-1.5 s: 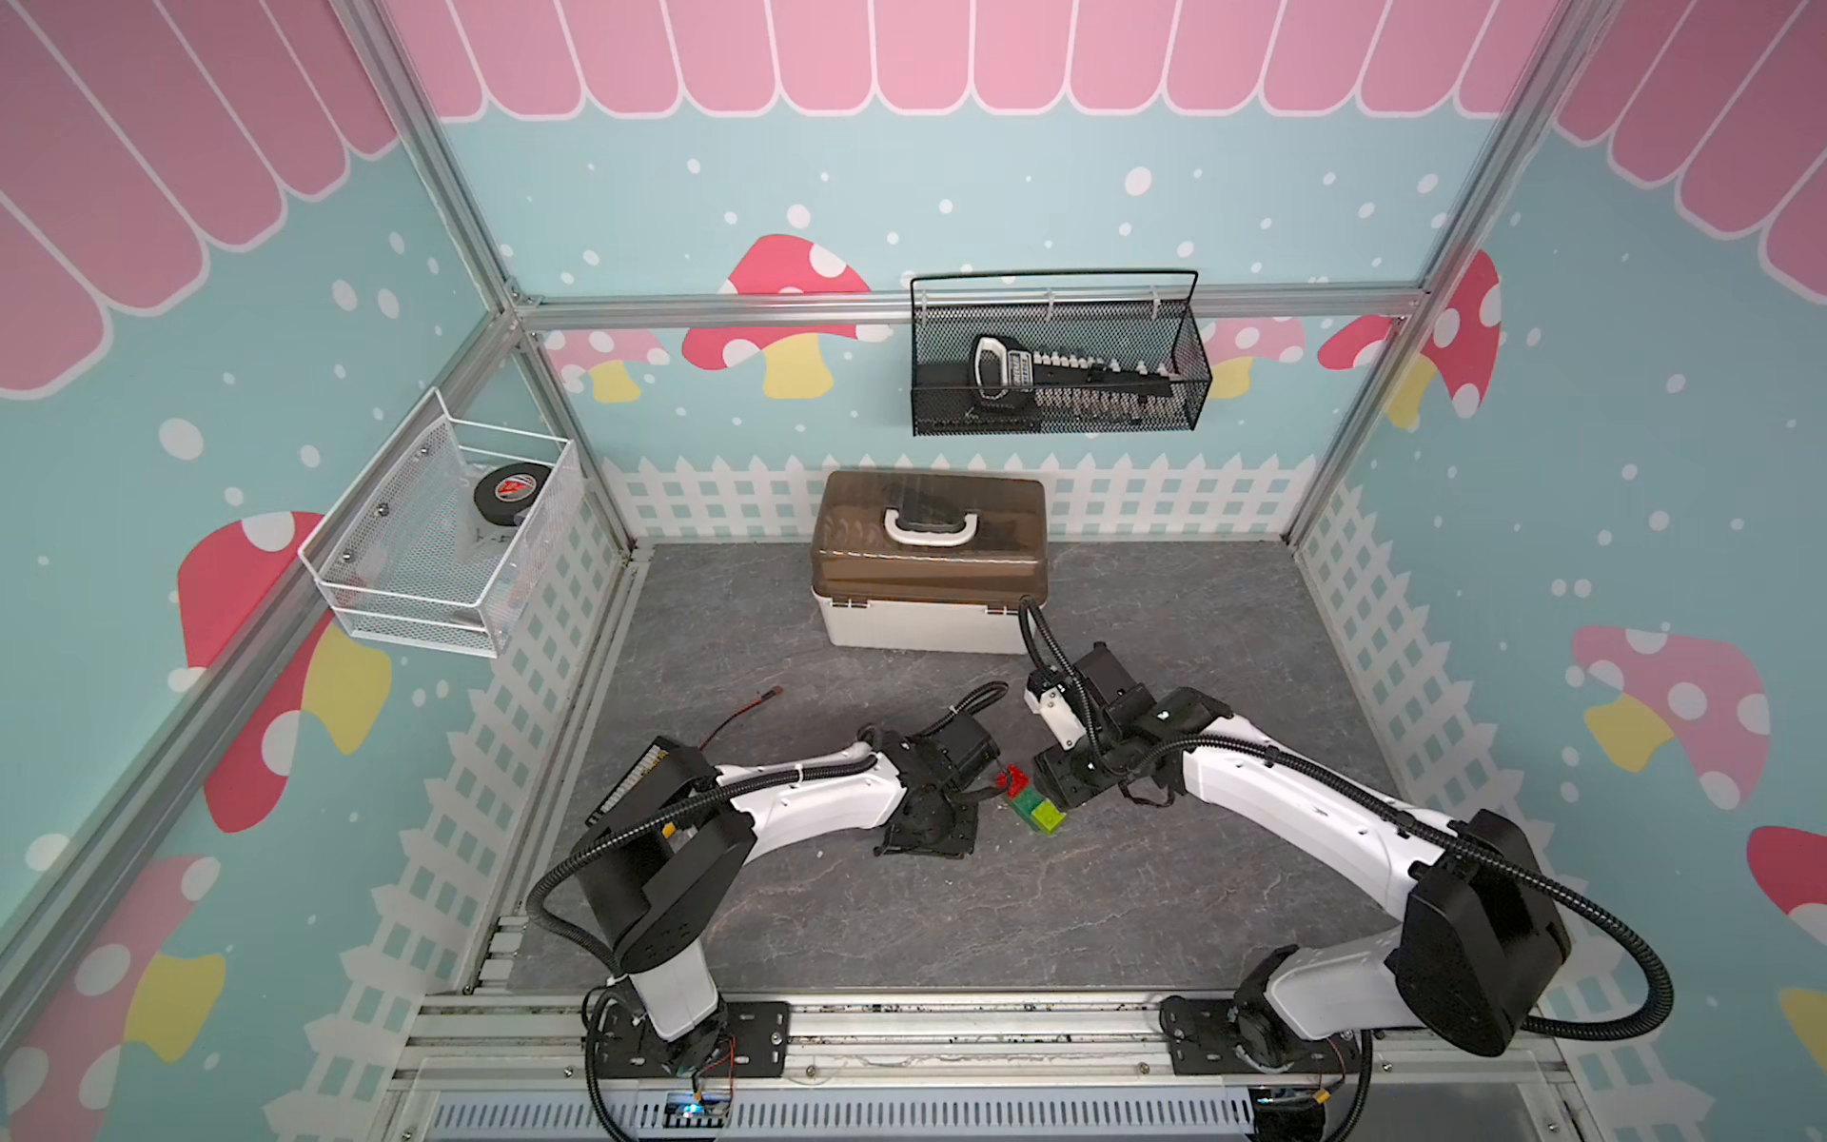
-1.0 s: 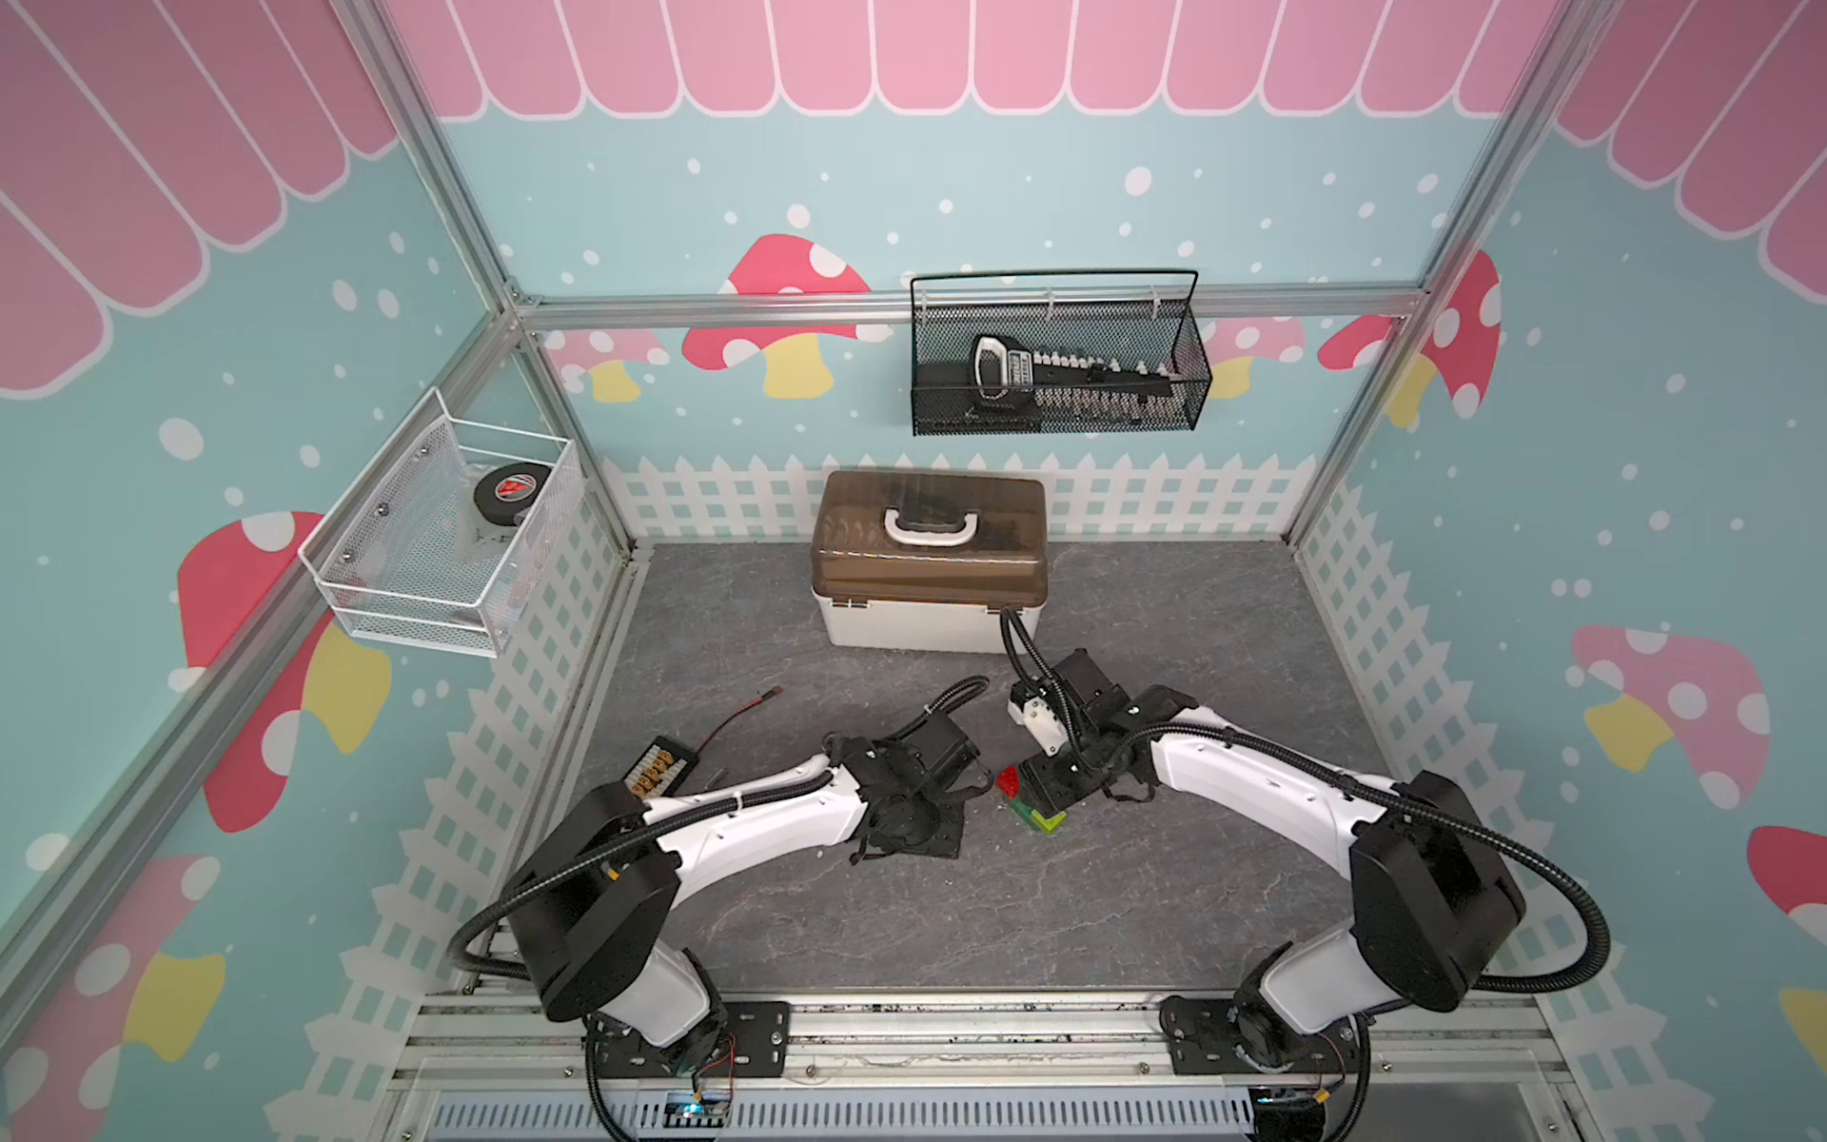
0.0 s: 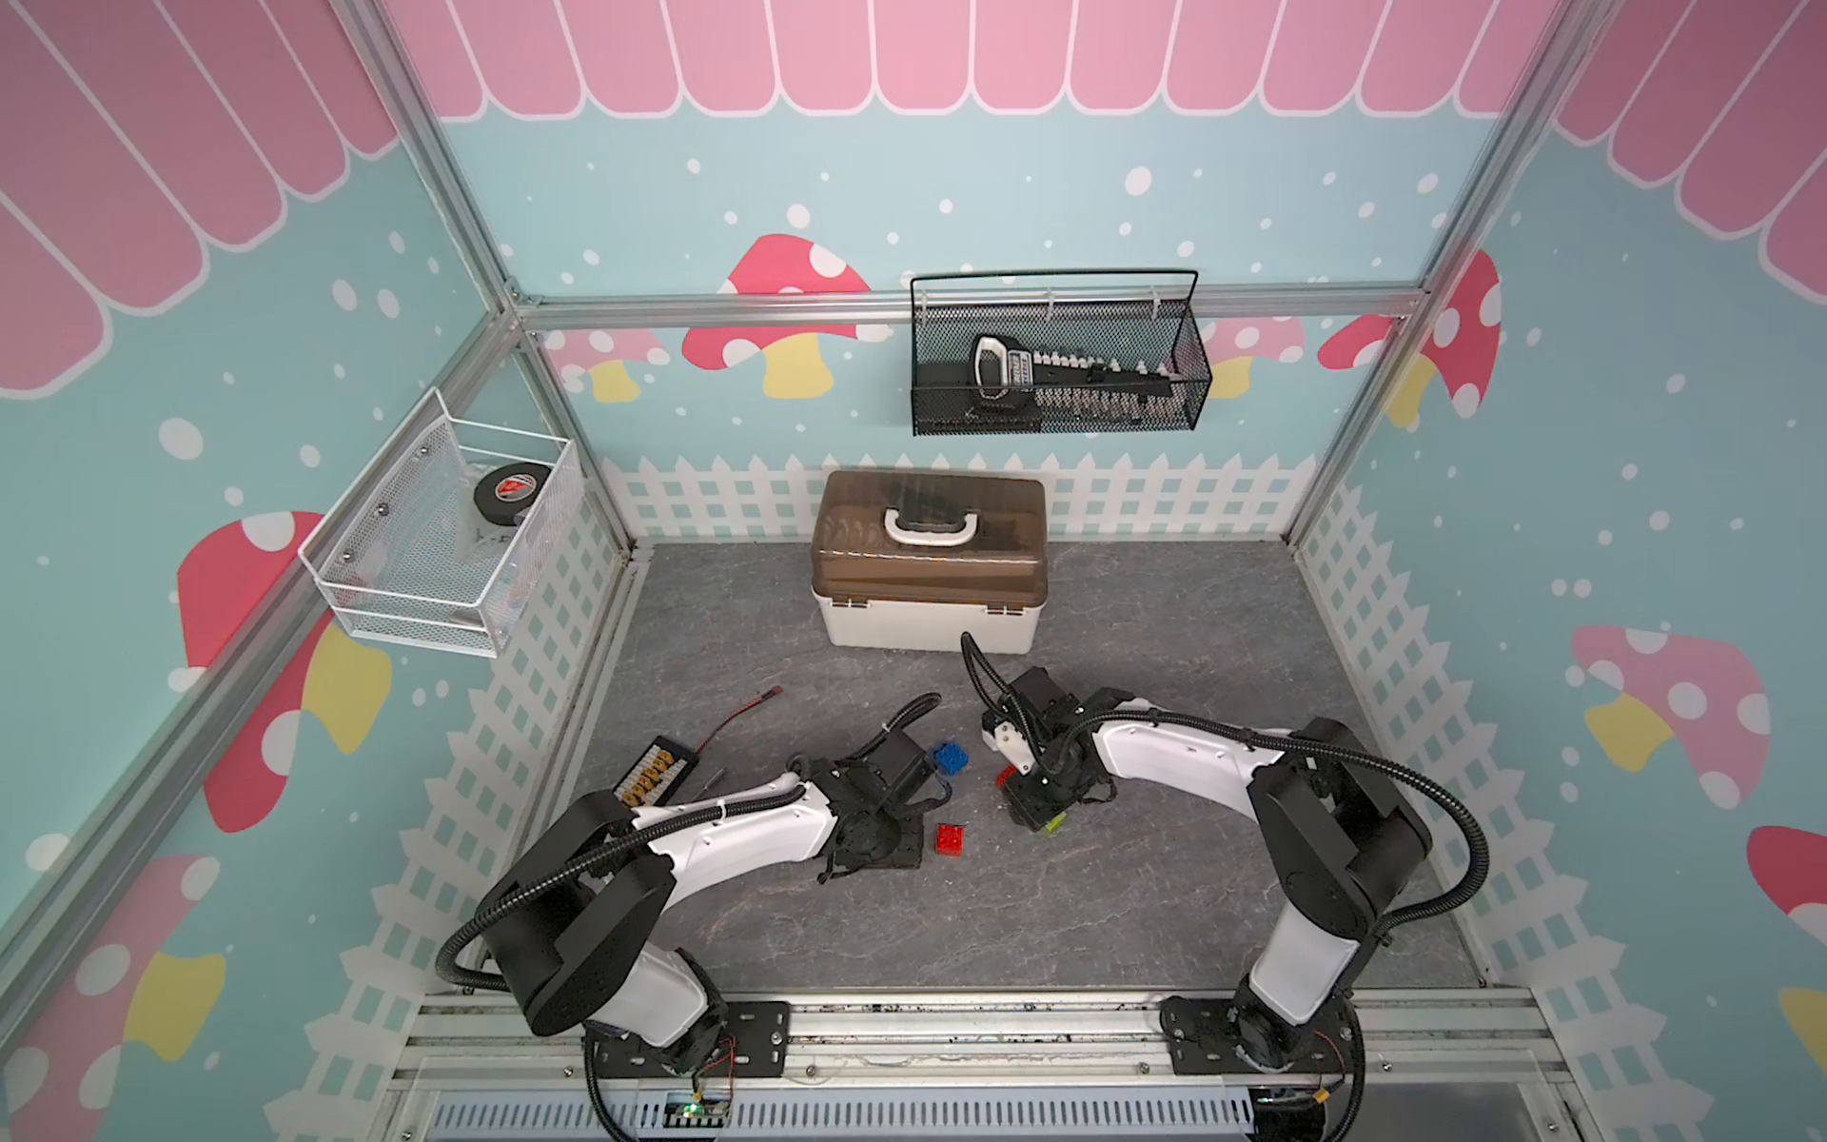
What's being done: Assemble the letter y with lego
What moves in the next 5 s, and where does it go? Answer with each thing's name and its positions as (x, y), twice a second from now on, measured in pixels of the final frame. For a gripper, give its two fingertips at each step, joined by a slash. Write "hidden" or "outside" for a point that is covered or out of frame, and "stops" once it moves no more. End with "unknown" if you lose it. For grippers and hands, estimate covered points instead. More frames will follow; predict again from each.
red and green lego assembly: (1031, 797) (1020, 790) (1010, 784) (968, 803) (948, 820) stops
robot's left gripper: (883, 849)/(917, 849) (884, 848)/(918, 847) (866, 849)/(899, 846) (828, 859)/(860, 849) stops
robot's right gripper: (1015, 818)/(1040, 800) (1014, 815)/(1034, 799) (1007, 800)/(1023, 785) (950, 825)/(958, 804) (944, 838)/(947, 815) stops

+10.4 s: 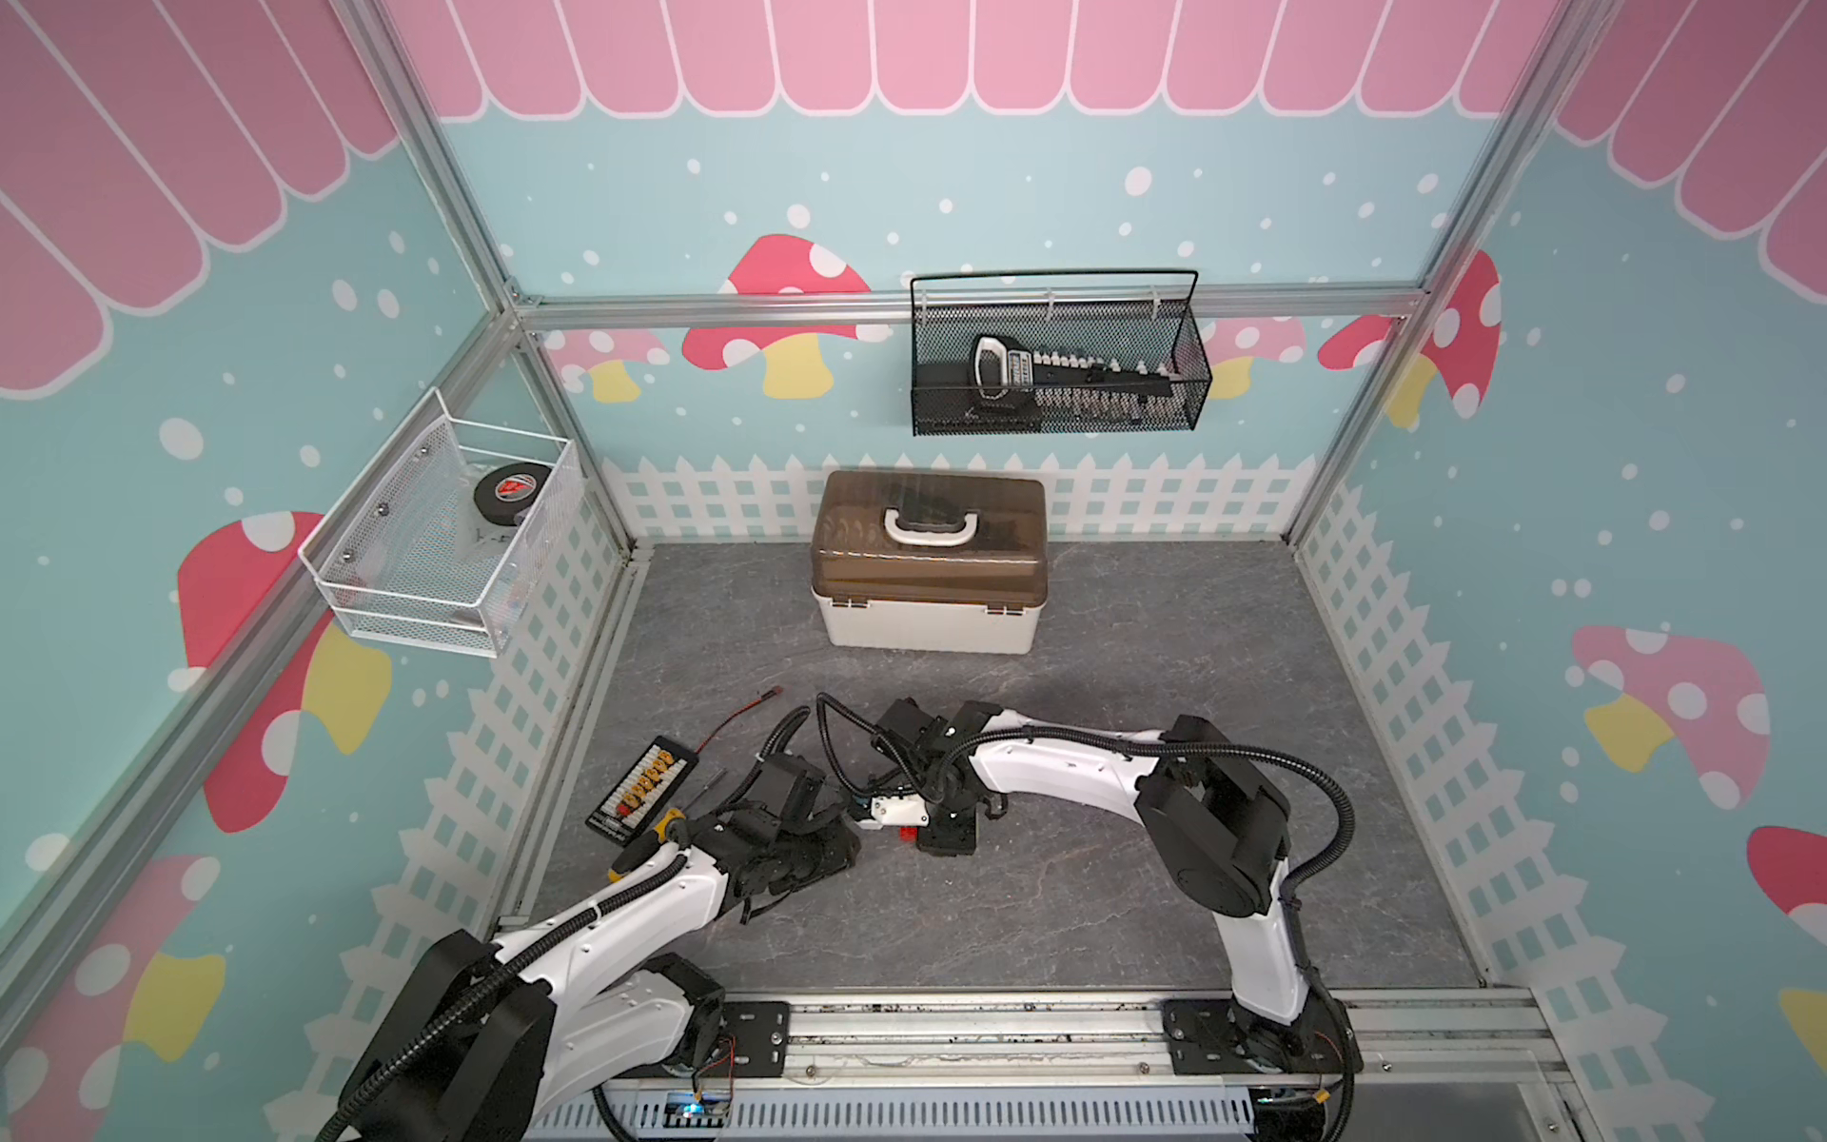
red and green lego assembly: (933, 834) (945, 817) (968, 802) (991, 788) (1013, 774) (1015, 774) (1016, 774) (1016, 777) (1017, 779) (1018, 792) (1019, 797)
blue lego brick: hidden hidden hidden hidden (948, 757) (951, 766) (951, 777) (940, 794) stops
robot's left gripper: (829, 857)/(857, 845) (832, 852)/(860, 840) (869, 802)/(901, 790) (928, 719)/(958, 708) (944, 736)/(963, 727) (939, 758)/(955, 749) (936, 766)/(946, 762) (923, 789)/(934, 783) (898, 801)/(918, 791) stops
robot's right gripper: (937, 853)/(938, 826) (951, 836)/(954, 813) (999, 810)/(1009, 790) (1000, 787)/(1012, 769) (1009, 788)/(1022, 771) (1014, 789)/(1027, 771) (1015, 788)/(1028, 771) (1016, 790)/(1029, 773) (1013, 795)/(1026, 778) (1011, 815)/(1024, 796) (1010, 816)/(1026, 793)

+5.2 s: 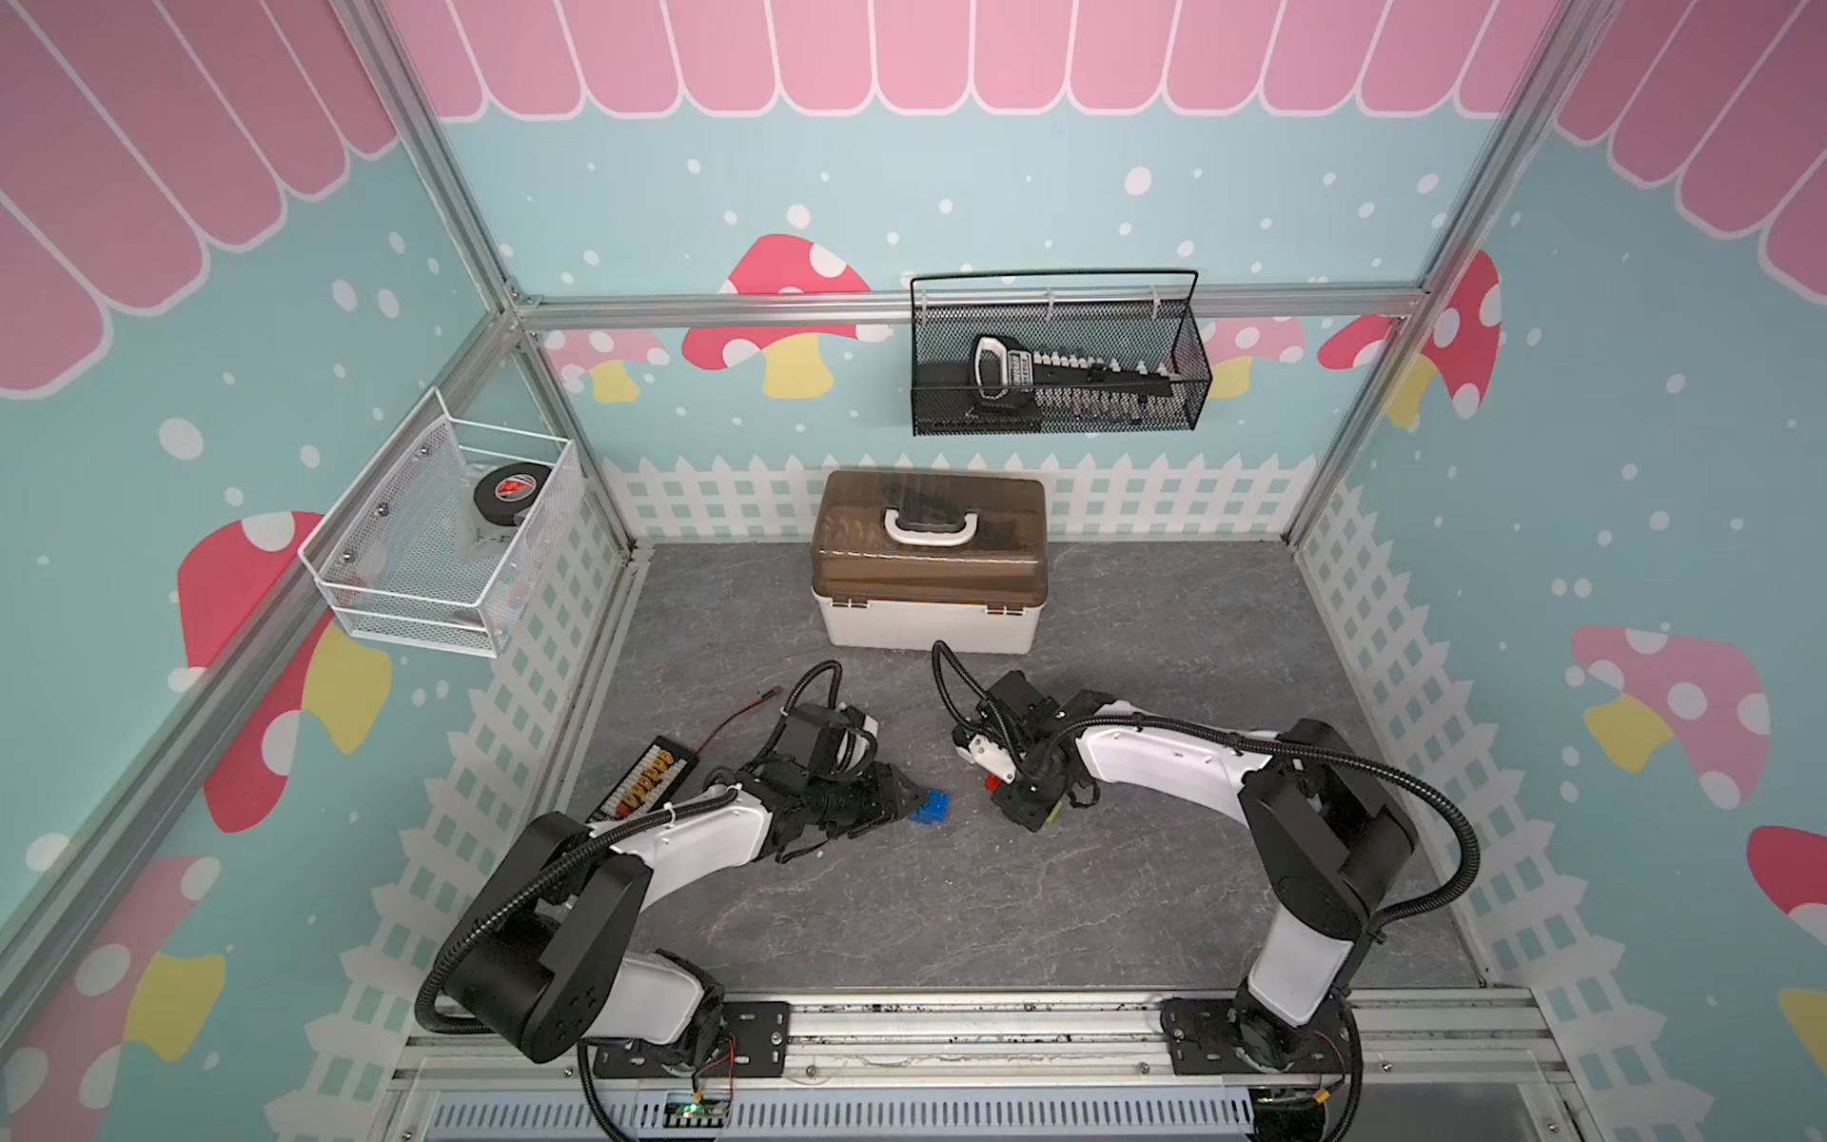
red and green lego assembly: (1019, 797) (1019, 797) (1017, 799) (1009, 794) (993, 790) (974, 789) (954, 788) stops
robot's right gripper: (1010, 816)/(1027, 793) (1012, 819)/(1028, 796) (1014, 819)/(1026, 801) (1013, 818)/(1025, 801) (966, 798)/(976, 778) (949, 801)/(956, 780) stops

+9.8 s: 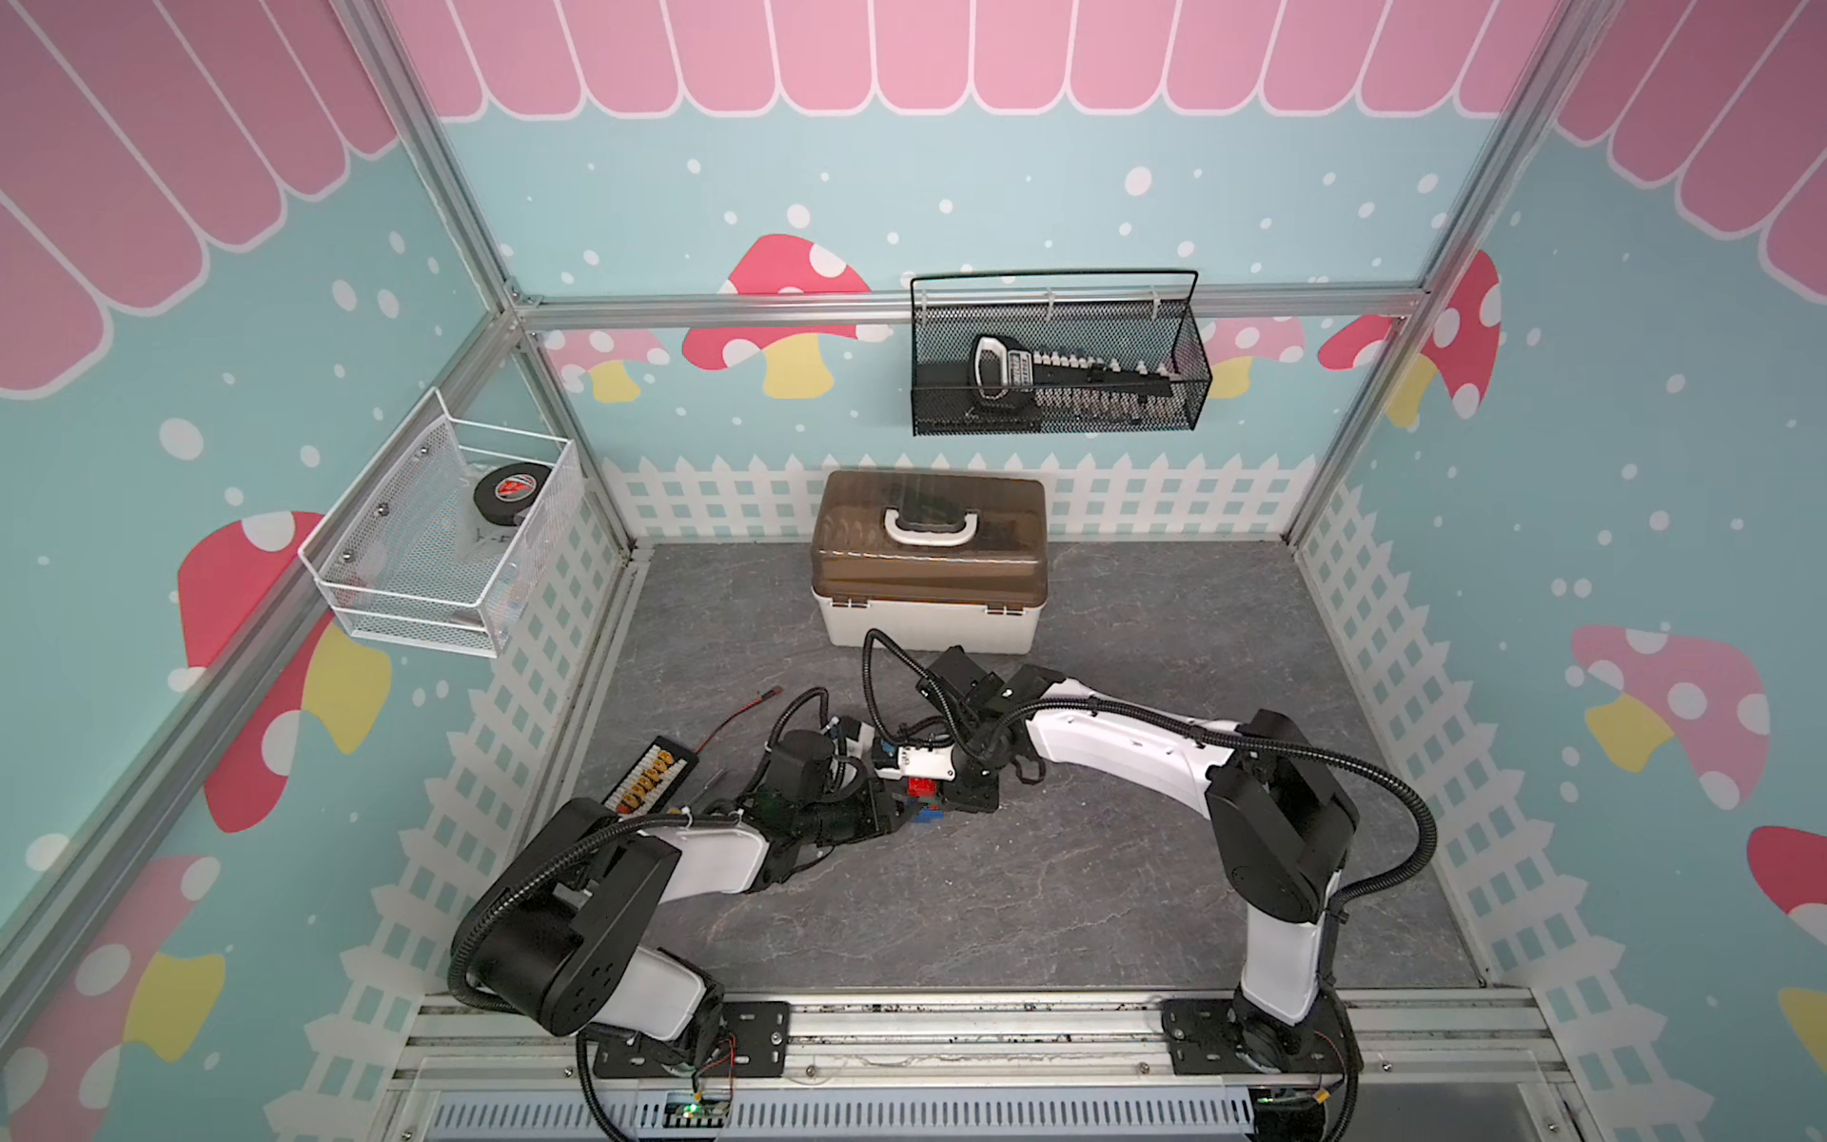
red and green lego assembly: (948, 788) (948, 788) (941, 786) (937, 785) (938, 787) (952, 786) (974, 783) (984, 786) stops
robot's left gripper: (903, 809)/(922, 803) (903, 809)/(922, 803) (902, 809)/(921, 802) (902, 808)/(920, 802) (901, 807)/(920, 801) (902, 804)/(921, 798) (906, 794)/(928, 786) (905, 792)/(928, 784) (910, 793)/(928, 783) (919, 782)/(937, 769) (912, 787)/(917, 785)
robot's right gripper: (945, 805)/(947, 783) (948, 805)/(949, 783) (946, 805)/(946, 783) (941, 801)/(943, 779) (942, 800)/(943, 777) (948, 800)/(950, 777) (979, 794)/(983, 771) (981, 793)/(985, 770) stops

